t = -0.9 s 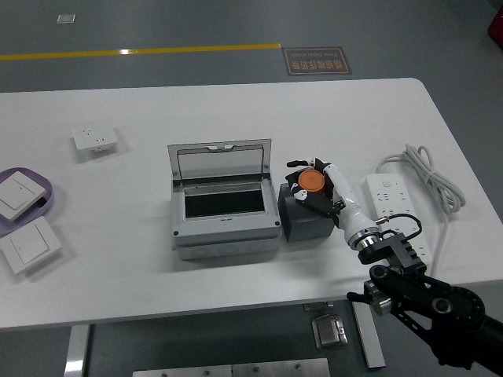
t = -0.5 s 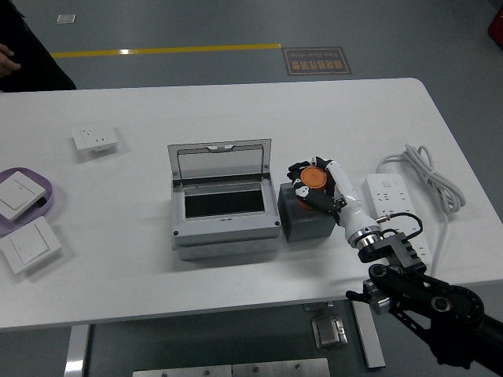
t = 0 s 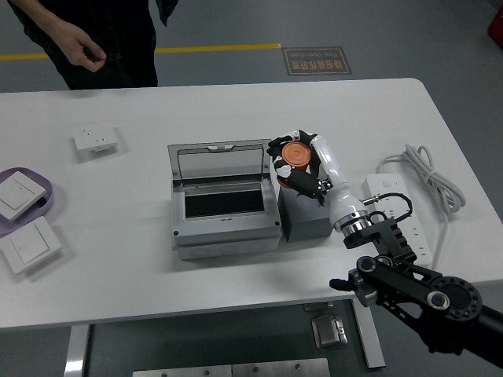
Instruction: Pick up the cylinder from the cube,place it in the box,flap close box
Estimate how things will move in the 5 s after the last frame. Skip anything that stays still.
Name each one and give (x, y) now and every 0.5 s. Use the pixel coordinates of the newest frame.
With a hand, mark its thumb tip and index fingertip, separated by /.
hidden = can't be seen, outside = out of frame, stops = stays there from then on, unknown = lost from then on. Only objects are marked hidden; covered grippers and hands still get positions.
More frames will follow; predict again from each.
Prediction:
orange cylinder: (295, 165) (223, 163) (232, 193) (229, 200) (224, 205) (219, 210) stops
transparent box lid: (221, 162) (221, 162) (221, 162) (221, 162) (221, 162) (221, 162) (221, 162) (221, 161) (220, 165) (224, 198) (224, 199)
white and black robot hand: (277, 159)/(270, 144) (196, 167)/(186, 154) (204, 200)/(194, 188) (207, 207)/(197, 195) (195, 208)/(186, 176) (179, 194)/(188, 146) (179, 145)/(185, 115) (201, 138)/(207, 115) (201, 160)/(204, 135) (200, 179)/(201, 156) (222, 172)/(226, 152)
human hand on the left: (105, 57)/(102, 64) (171, 118)/(171, 131) (192, 141)/(170, 177) (190, 144)/(171, 180) (191, 145)/(171, 180) (193, 146)/(172, 179) (193, 143)/(171, 179) (193, 144)/(171, 178) (193, 146)/(171, 179) (193, 153)/(171, 185) (153, 82)/(141, 108)
human hand on the right: outside (255, 86)/(264, 101) (245, 140)/(273, 174) (248, 141)/(273, 176) (254, 142)/(273, 176) (255, 142)/(274, 174) (255, 140)/(274, 178) (254, 139)/(274, 178) (256, 136)/(273, 178) (256, 140)/(283, 167) (225, 97)/(232, 110)

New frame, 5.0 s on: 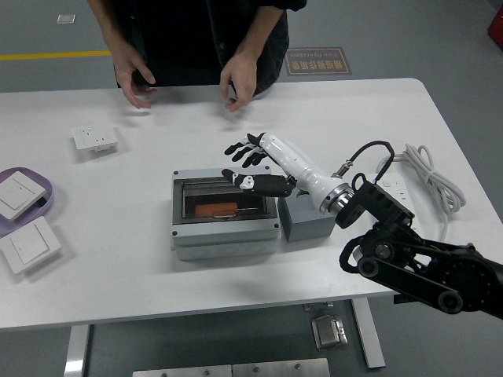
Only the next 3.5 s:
white and black robot hand: (222, 172)/(226, 152) (341, 101)/(342, 90) (443, 89)/(429, 75) (477, 86)/(462, 70) (486, 86)/(472, 68) (489, 89)/(475, 68) stops

